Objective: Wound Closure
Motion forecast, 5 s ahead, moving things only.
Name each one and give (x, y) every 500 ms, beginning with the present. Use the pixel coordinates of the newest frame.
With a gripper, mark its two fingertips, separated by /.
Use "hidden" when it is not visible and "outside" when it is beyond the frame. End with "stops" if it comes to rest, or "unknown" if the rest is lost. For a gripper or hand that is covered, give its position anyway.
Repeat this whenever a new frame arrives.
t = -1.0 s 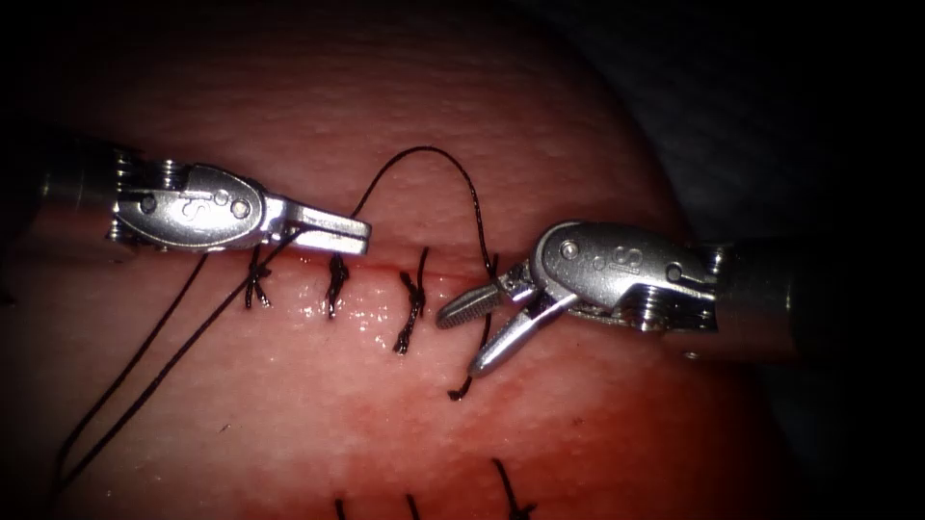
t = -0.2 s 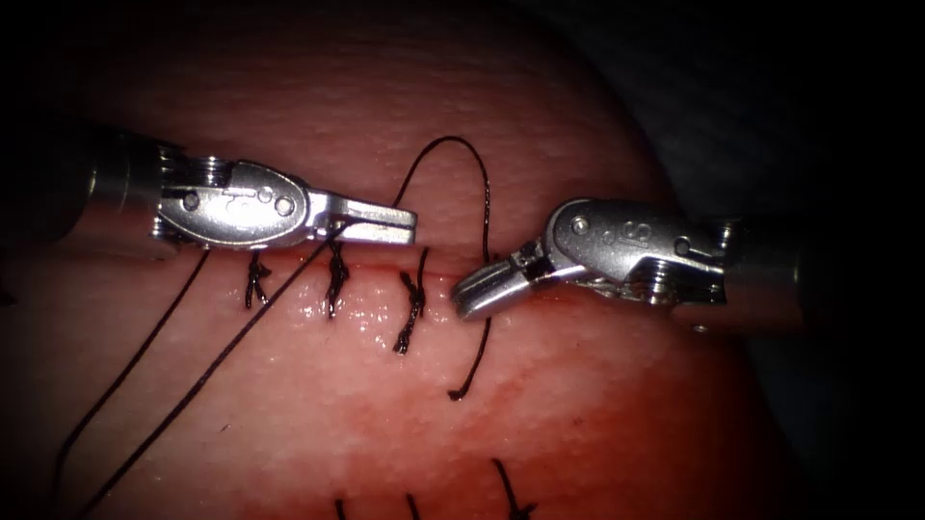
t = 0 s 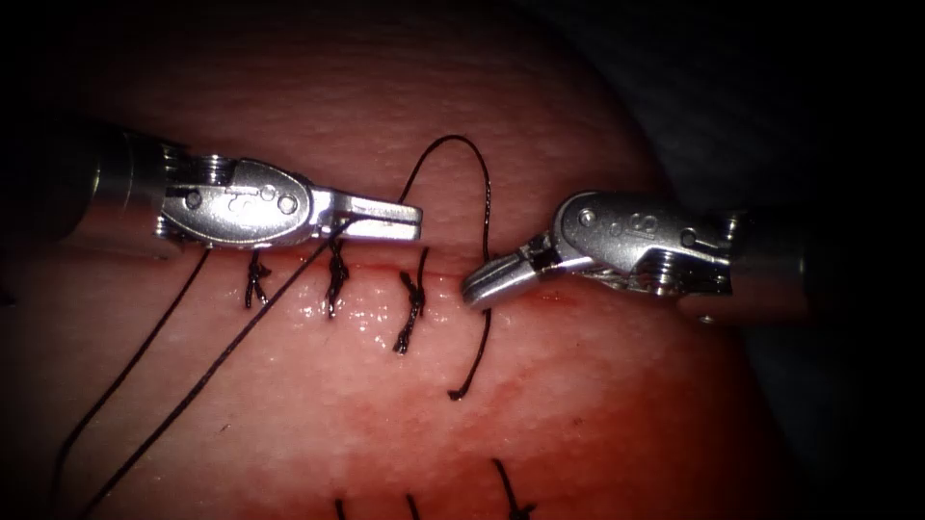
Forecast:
black suture thread: (291, 280) (301, 291) (331, 337) (354, 362) (356, 360) (355, 348) (339, 327) (337, 330) (333, 338) (327, 342) (319, 346)
left gripper: (422, 214)/(419, 233) (441, 218)/(439, 237) (482, 254)/(480, 274) (506, 280)/(504, 298) (511, 268)/(509, 284) (501, 265)/(498, 283) (480, 248)/(476, 265) (485, 257)/(481, 274) (480, 281)/(476, 299) (471, 295)/(465, 314) (458, 304)/(453, 322)
right gripper: (464, 289)/(471, 305) (458, 259)/(464, 274) (439, 224)/(443, 240) (418, 200)/(420, 214) (414, 192)/(417, 207) (415, 231)/(421, 248) (423, 286)/(432, 300) (442, 355)/(453, 369) (436, 378)/(471, 406) (424, 376)/(485, 419) (443, 359)/(481, 387)

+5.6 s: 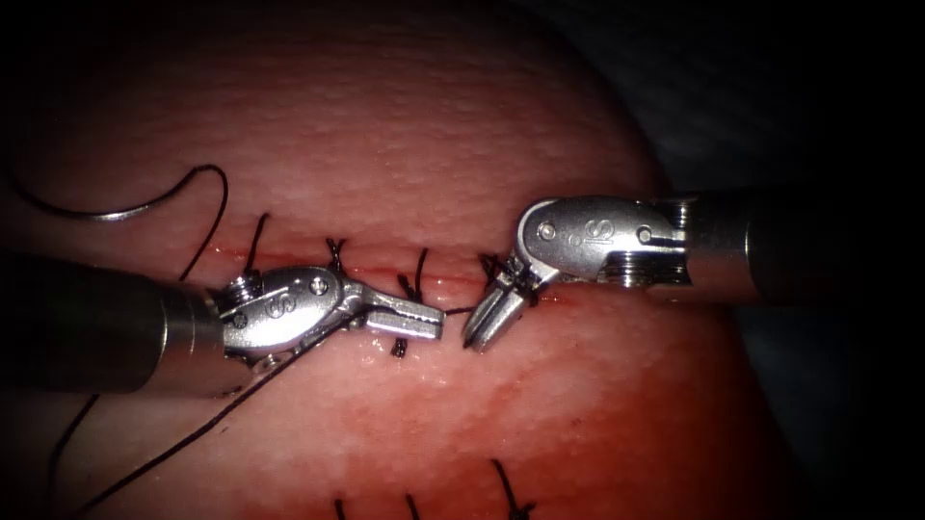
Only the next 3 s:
black suture thread: (311, 351) (373, 361) (435, 371) (466, 374) (475, 372) stops
left gripper: (444, 315)/(439, 332) (446, 382)/(441, 400) (449, 449)/(442, 467) outside outside outside outside
right gripper: (465, 339)/(476, 348) (477, 302)/(487, 311) (488, 264)/(498, 275) (487, 239)/(496, 251) (477, 228)/(485, 239) (469, 232)/(477, 244) (461, 237)/(468, 248)

